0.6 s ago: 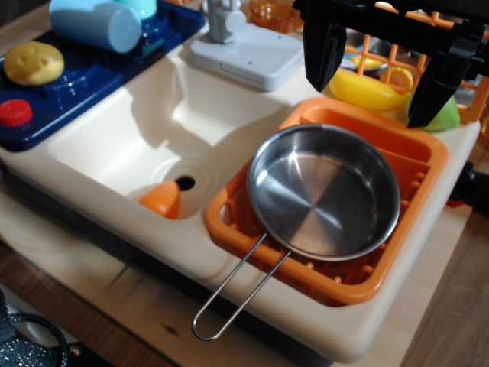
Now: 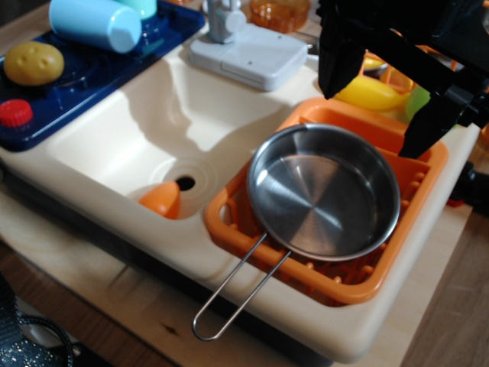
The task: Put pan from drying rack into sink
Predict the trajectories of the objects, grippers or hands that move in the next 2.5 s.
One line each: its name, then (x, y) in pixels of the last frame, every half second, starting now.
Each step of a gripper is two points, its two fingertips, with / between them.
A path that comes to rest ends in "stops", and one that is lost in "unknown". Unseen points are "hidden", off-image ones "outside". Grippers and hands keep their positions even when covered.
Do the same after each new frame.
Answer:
black robot gripper: (328, 99)/(402, 156) (334, 88)/(369, 157) (329, 94)/(344, 159) (325, 126)/(330, 186) (321, 148)/(321, 183) (314, 154)/(313, 166)

